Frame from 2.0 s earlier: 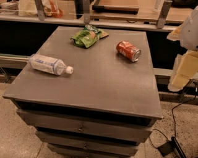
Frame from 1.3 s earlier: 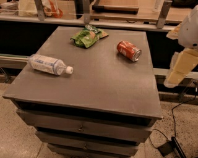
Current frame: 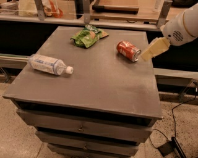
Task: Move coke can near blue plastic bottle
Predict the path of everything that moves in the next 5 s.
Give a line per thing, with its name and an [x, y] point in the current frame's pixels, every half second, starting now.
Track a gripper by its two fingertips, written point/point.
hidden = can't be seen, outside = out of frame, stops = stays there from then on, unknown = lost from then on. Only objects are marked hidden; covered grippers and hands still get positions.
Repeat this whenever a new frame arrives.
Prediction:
red coke can: [129, 51] [129, 51] [129, 51] [129, 51] [129, 51] [129, 51] [129, 51] [129, 51] [129, 49] [128, 49] [126, 48]
robot gripper with yellow fingers: [140, 59]/[160, 29] [137, 57]/[159, 27] [135, 56]/[157, 27] [133, 57]/[155, 31] [132, 57]/[153, 35] [130, 60]/[149, 39] [127, 61]/[144, 43] [126, 59]/[140, 43] [128, 55]/[136, 46] [127, 54]/[134, 45] [127, 53]/[133, 44]

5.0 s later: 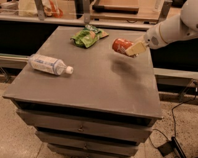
red coke can: [126, 48] [119, 50] [106, 56] [105, 57] [101, 60] [96, 63] [90, 65] [89, 67] [88, 70] stops
robot gripper with yellow fingers: [127, 53]/[133, 44] [120, 55]/[126, 45] [107, 61]/[114, 52] [106, 62]/[113, 52] [102, 64]/[109, 55] [97, 68]/[104, 58] [91, 70]/[98, 60] [90, 72]/[97, 63] [88, 75]/[95, 65] [87, 77]/[99, 62] [85, 80]/[102, 59]

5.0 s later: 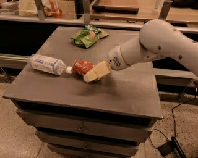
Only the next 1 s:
robot gripper with yellow fingers: [85, 80]/[102, 59] [94, 74]/[112, 55] [103, 69]/[121, 51]

